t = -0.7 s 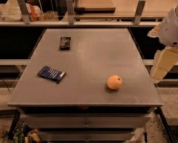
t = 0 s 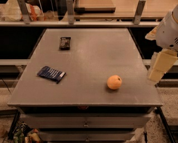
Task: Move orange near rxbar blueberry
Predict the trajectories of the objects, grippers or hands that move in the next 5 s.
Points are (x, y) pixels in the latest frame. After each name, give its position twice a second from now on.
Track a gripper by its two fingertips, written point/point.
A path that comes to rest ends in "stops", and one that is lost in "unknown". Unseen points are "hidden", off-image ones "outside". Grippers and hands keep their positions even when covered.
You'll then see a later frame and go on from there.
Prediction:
orange: (114, 82) (114, 82) (114, 82) (114, 82) (114, 82) (114, 82) (116, 84) (118, 86) hidden hidden hidden
robot gripper: (151, 83)/(146, 37) (137, 92)/(137, 48) (125, 99)/(127, 55) (121, 101)/(123, 58) (116, 103)/(118, 61) (112, 95)/(112, 68) (110, 90)/(111, 73) (111, 87)/(112, 76) (113, 87)/(112, 79) (113, 87)/(113, 82) (112, 87)/(111, 82)

